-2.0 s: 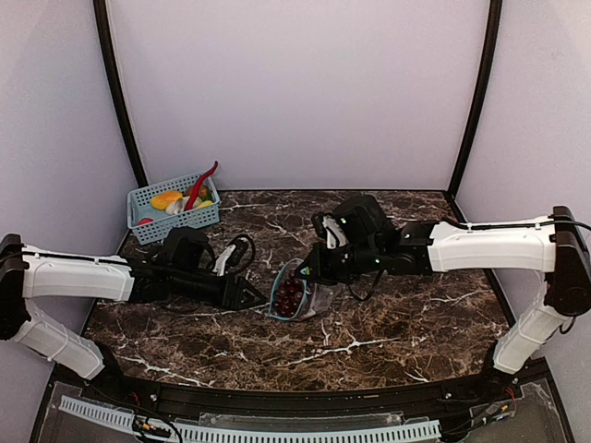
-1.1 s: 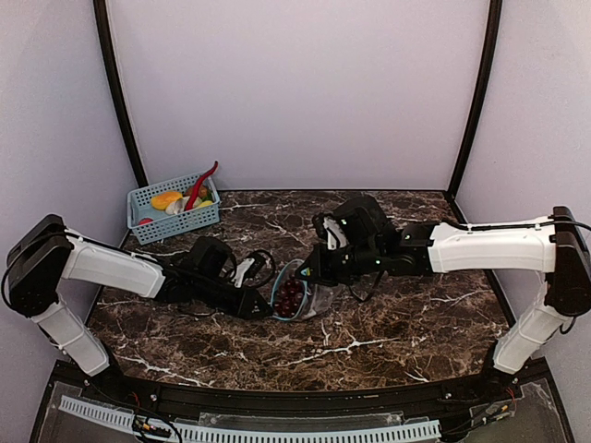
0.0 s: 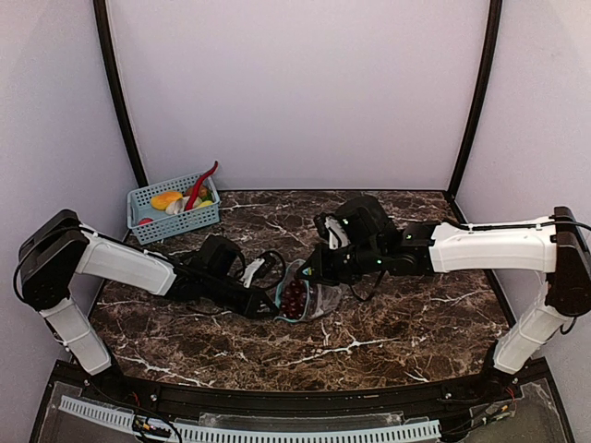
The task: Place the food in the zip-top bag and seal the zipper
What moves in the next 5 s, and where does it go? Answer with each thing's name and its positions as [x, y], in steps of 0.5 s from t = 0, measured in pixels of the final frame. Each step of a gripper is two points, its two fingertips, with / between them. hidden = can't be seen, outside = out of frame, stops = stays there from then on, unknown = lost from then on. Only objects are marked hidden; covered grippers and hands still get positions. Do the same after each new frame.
dark red grapes: [295, 298] [296, 296] [298, 295] [300, 294] [304, 294] stops
left gripper: [279, 315]/[279, 311] [276, 307]/[276, 304] [273, 300]/[273, 297] [270, 289]/[270, 285] [250, 254]/[249, 247] [196, 217]/[195, 207] [153, 215]/[164, 209] [140, 225]/[155, 220] stops
right gripper: [299, 274]/[300, 269] [310, 271]/[311, 266] [320, 267]/[321, 262] [329, 264]/[330, 259] [329, 264]/[330, 259] [328, 264]/[329, 260] [325, 267]/[326, 262] [322, 269]/[323, 264] stops

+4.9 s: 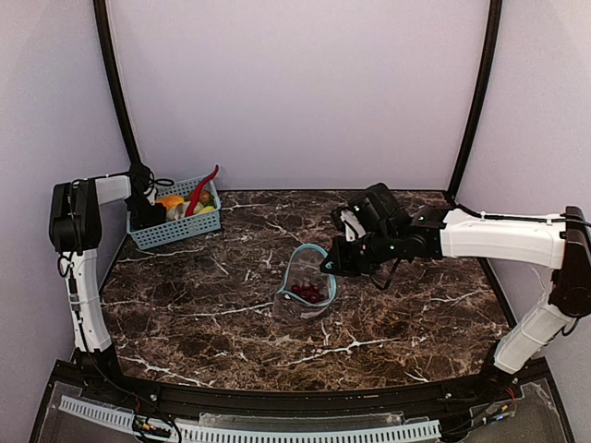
clear zip-top bag with blue zipper: [307, 284] [305, 284] [302, 284] [299, 283] [299, 283] [298, 284] [298, 284] [298, 284] [304, 283] [310, 281] [318, 276]
red apple: hidden [142, 207] [180, 200] [258, 243] [295, 275] [295, 278] [298, 274] [299, 274] [308, 272] [316, 270] [315, 267]
left gripper: [141, 231]/[158, 226] [138, 210]/[152, 203] [190, 196]/[194, 187] [275, 236]/[279, 229] [312, 272]/[315, 262] [306, 281]/[313, 268] [306, 270]/[312, 258] [301, 275]/[304, 269] [304, 282]/[307, 274] [309, 287]/[311, 278] [316, 281]/[320, 272]
right gripper: [320, 269]/[321, 265] [320, 267]/[320, 262] [319, 265]/[320, 260] [312, 260]/[313, 256] [312, 260]/[313, 256] [312, 260]/[313, 256] [312, 260]/[313, 256] [311, 260]/[312, 256] [312, 260]/[313, 255] [313, 259]/[314, 255] [318, 258]/[319, 253]

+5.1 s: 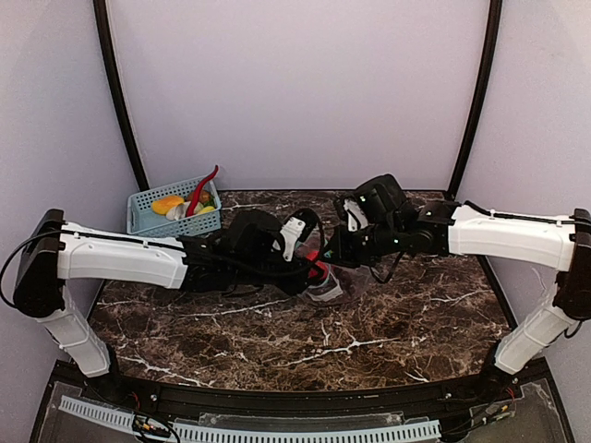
clear zip-top bag with blue zipper: [320, 275] [321, 271] [321, 271] [319, 271] [297, 275] [297, 275] [298, 276] [298, 277] [298, 277] [298, 276] [299, 265]
dark red grapes: hidden [319, 284] [319, 284] [315, 283] [295, 281] [290, 280] [288, 282] [288, 283] [289, 284] [290, 283] [294, 275]
red apple: [315, 266] [315, 266] [313, 266] [307, 267] [303, 270] [306, 271] [307, 275] [311, 281] [315, 288] [319, 289] [327, 272]
left gripper: [319, 280]/[322, 270] [281, 276]/[282, 271] [286, 275]/[286, 270] [282, 269]/[282, 265] [279, 261]/[279, 258] [272, 264]/[272, 261] [272, 268]/[272, 264] [271, 268]/[271, 265] [269, 268]/[269, 265] [267, 267]/[267, 265] [264, 261]/[264, 258]
right gripper: [319, 258]/[320, 253] [319, 258]/[320, 253] [318, 258]/[319, 254] [322, 260]/[323, 255] [325, 268]/[326, 263] [321, 267]/[321, 260] [301, 263]/[293, 254] [309, 266]/[304, 257] [318, 269]/[315, 260] [324, 268]/[324, 259] [325, 252]/[325, 246]

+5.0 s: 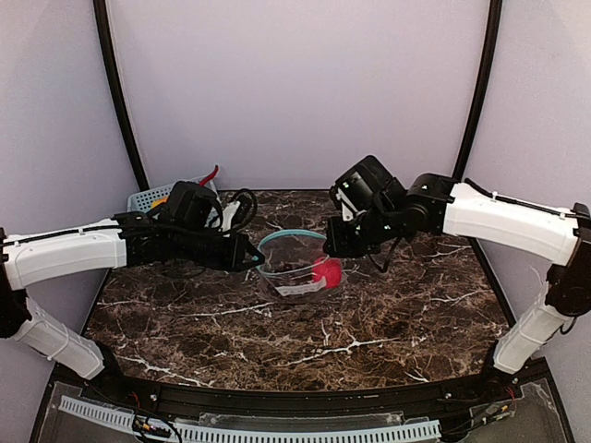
clear zip-top bag with blue zipper: [299, 265] [299, 278] [300, 280] [301, 282] [301, 283] [301, 285] [301, 286] [299, 285] [302, 272] [303, 281] [302, 283]
dark red grapes: [294, 275] [290, 284] [291, 285] [291, 286] [289, 286] [287, 285] [287, 285] [290, 285] [295, 286] [296, 293] [294, 293]
red apple: [327, 272] [323, 290] [323, 293] [323, 296] [321, 299] [319, 301] [319, 302] [318, 301] [326, 288] [328, 295] [327, 297]
right gripper: [325, 252]/[325, 246] [316, 273]/[313, 264] [318, 280]/[313, 270] [320, 284]/[313, 273] [324, 275]/[317, 266] [329, 274]/[323, 266] [335, 284]/[333, 277] [334, 284]/[334, 279] [335, 261]/[336, 256] [339, 269]/[340, 265] [335, 272]/[336, 267]

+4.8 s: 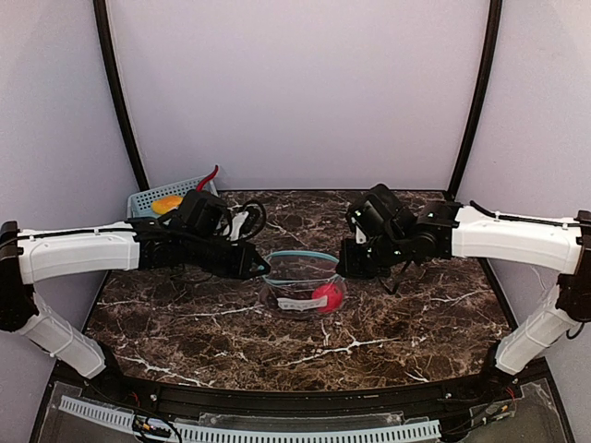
yellow corn cob: hidden [205, 212] [205, 212] hidden hidden [192, 219] [192, 220] hidden [184, 218] [179, 183] [189, 193]
long red chili pepper: [200, 190] [200, 190] [200, 190] [199, 191] [197, 194] [195, 197] [195, 199] [195, 200] [198, 200] [202, 208] [202, 208]
white garlic bulb: hidden hidden [178, 212] [177, 213] [175, 214] [171, 216] [169, 218] [168, 219] [169, 220] [174, 220] [174, 220]
left gripper: [270, 271]/[270, 268] [265, 254]/[267, 249] [225, 203]/[228, 196] [211, 201]/[218, 194] [201, 211]/[213, 204] [195, 218]/[210, 211] [192, 221]/[208, 215] [190, 224]/[205, 219] [189, 218]/[201, 213] [187, 179]/[194, 171] [198, 189]/[202, 181]
right gripper: [336, 272]/[337, 268] [334, 271]/[334, 266] [330, 269]/[331, 265] [325, 270]/[326, 265] [324, 271]/[325, 266] [323, 271]/[324, 267] [326, 273]/[327, 268] [330, 274]/[331, 269] [332, 272]/[333, 267] stops

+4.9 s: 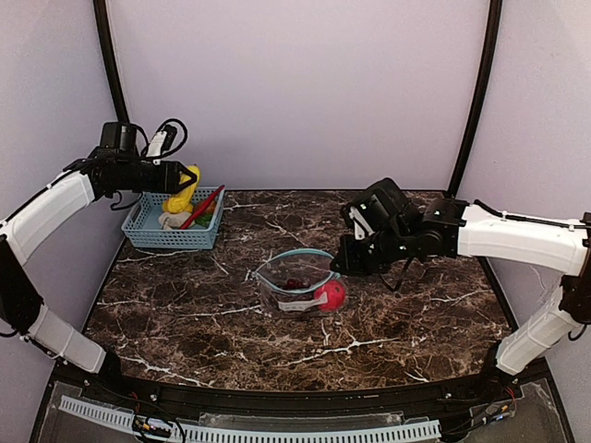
yellow corn cob: [183, 188] [231, 226] [283, 252] [295, 264] [289, 274] [284, 279] [288, 281] [289, 281] [289, 281] [289, 281] [284, 282]
left gripper: [192, 184]/[197, 176] [238, 222]/[241, 215] [294, 251]/[294, 244] [306, 266]/[307, 258] [298, 279]/[302, 272] [295, 285]/[299, 277] [296, 288]/[302, 281] [280, 255]/[286, 248] [269, 255]/[272, 250] [262, 266]/[264, 261] [256, 271]/[258, 266]
right gripper: [331, 269]/[331, 265] [322, 265]/[323, 260] stops

